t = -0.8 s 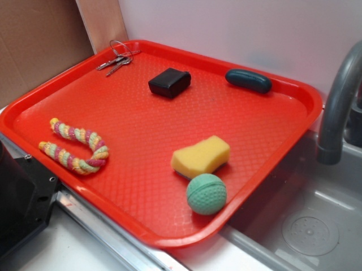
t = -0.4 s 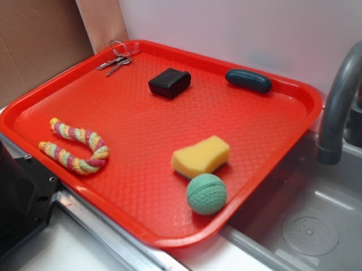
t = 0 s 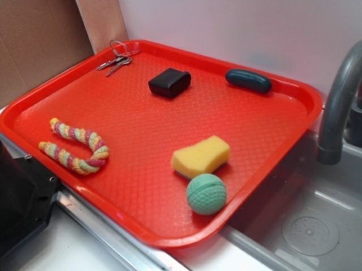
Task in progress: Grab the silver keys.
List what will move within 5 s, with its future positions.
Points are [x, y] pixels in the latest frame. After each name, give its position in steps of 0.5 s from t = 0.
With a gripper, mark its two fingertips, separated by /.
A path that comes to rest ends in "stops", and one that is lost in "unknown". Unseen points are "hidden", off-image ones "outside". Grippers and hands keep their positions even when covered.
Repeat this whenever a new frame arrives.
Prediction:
robot's right gripper: outside outside outside [69, 16]/[108, 1] [91, 41]/[127, 25] [105, 48]/[140, 39] [102, 46]/[136, 37] [99, 51]/[132, 42] [103, 56]/[126, 51] [114, 60]/[123, 58] [112, 61]/[121, 60]

